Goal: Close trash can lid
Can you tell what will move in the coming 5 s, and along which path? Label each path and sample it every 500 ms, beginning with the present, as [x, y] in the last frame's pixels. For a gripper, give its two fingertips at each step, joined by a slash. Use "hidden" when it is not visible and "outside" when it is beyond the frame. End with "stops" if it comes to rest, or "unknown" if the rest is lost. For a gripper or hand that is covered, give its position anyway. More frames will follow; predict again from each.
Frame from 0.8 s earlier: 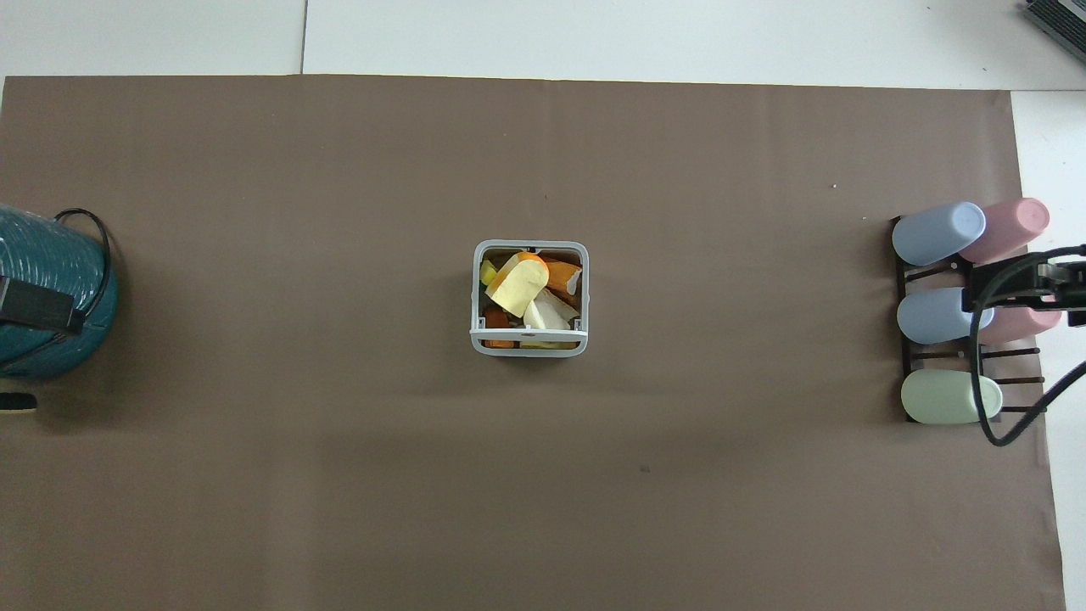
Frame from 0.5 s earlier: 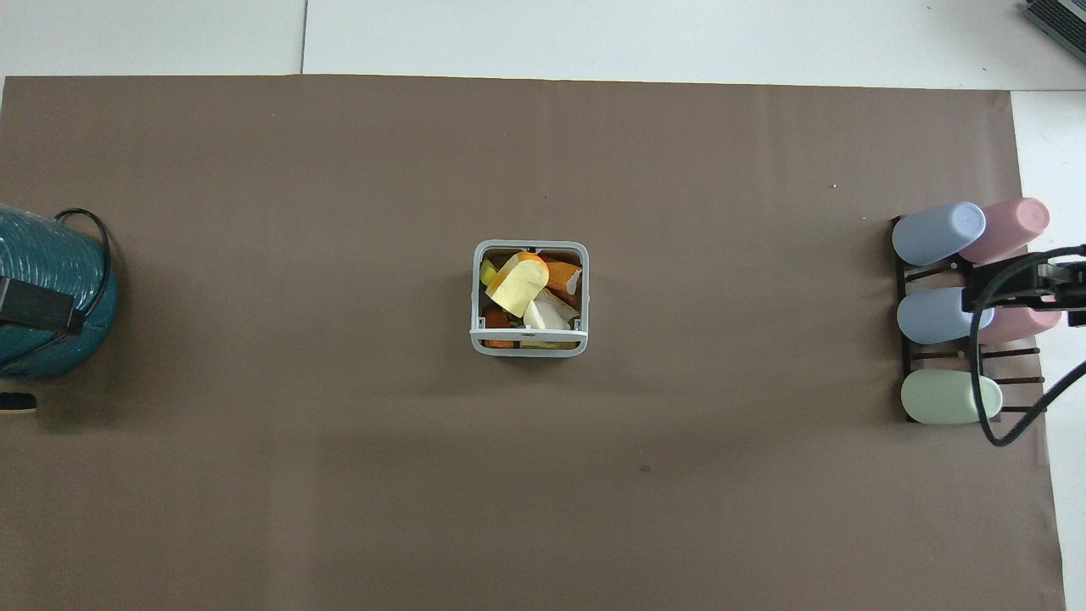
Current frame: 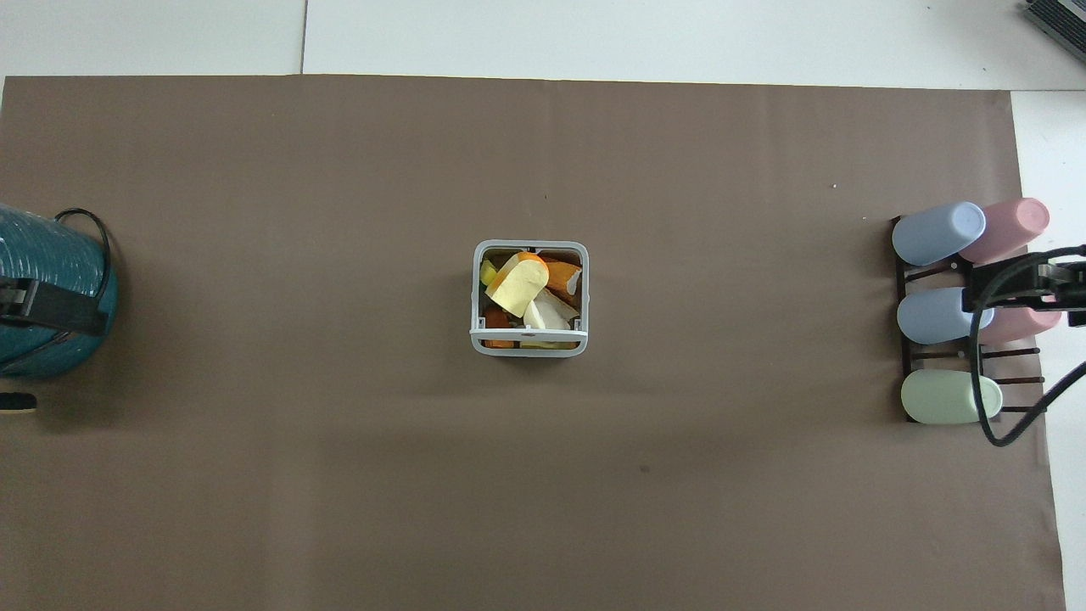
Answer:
white trash can lid: [529, 336] [529, 336] [529, 336] [529, 336] [529, 336] [529, 336] [529, 330] [529, 308] [529, 298] stops
robot's left gripper: [90, 323]/outside [118, 314]/[17, 304] [280, 315]/[183, 301] [440, 350]/[350, 339] [532, 375]/[461, 365] [520, 342]/[519, 341] [519, 305]/[518, 305] [505, 268]/[504, 268] [515, 243]/[514, 243] stops

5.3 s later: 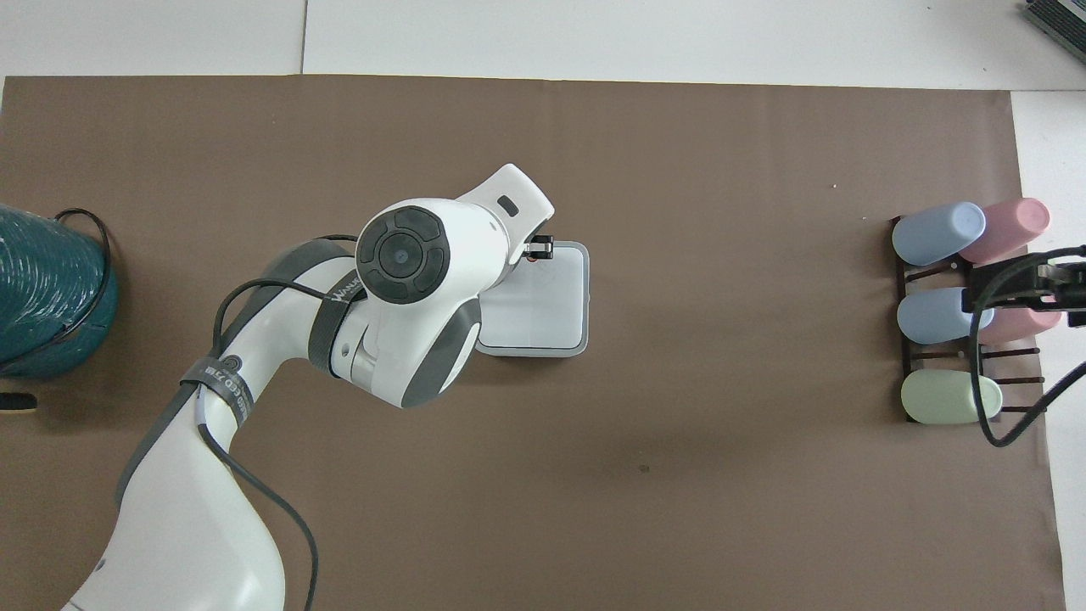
robot's left gripper: [530, 246]/[530, 246] [535, 248]/[534, 248] [527, 276]/[526, 276] [449, 284]/[449, 284] [314, 288]/[313, 288] [224, 297]/[164, 287] [153, 315]/[58, 308] [118, 305]/[18, 301] [68, 287]/outside [76, 292]/outside [83, 304]/outside

